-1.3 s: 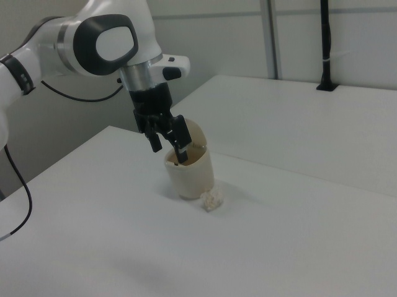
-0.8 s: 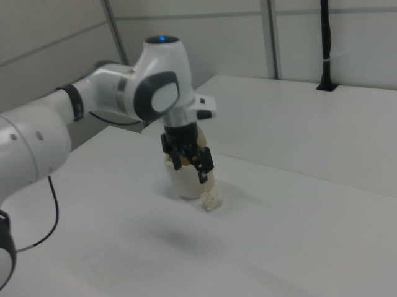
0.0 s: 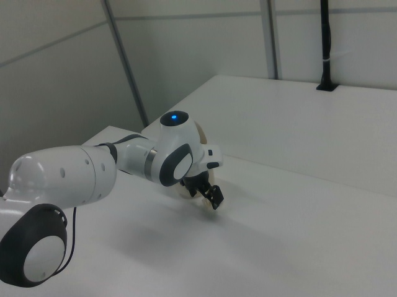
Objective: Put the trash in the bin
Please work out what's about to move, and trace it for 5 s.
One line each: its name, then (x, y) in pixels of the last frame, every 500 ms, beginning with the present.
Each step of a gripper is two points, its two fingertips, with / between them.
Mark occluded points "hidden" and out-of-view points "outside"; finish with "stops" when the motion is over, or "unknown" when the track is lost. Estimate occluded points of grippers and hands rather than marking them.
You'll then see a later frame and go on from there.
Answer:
crumpled white paper ball: (212, 199) (213, 198) (219, 191) (209, 177) (195, 161) (181, 146) hidden hidden hidden hidden hidden
gripper: (216, 207)/(195, 195) (215, 198)/(206, 192) (219, 194)/(219, 194) (220, 173)/(219, 173) (196, 157)/(196, 157) (184, 146)/(184, 146) (190, 151)/(179, 144) (185, 165)/(163, 154) (193, 169)/(167, 161) (198, 171)/(172, 162) (196, 170)/(169, 161)

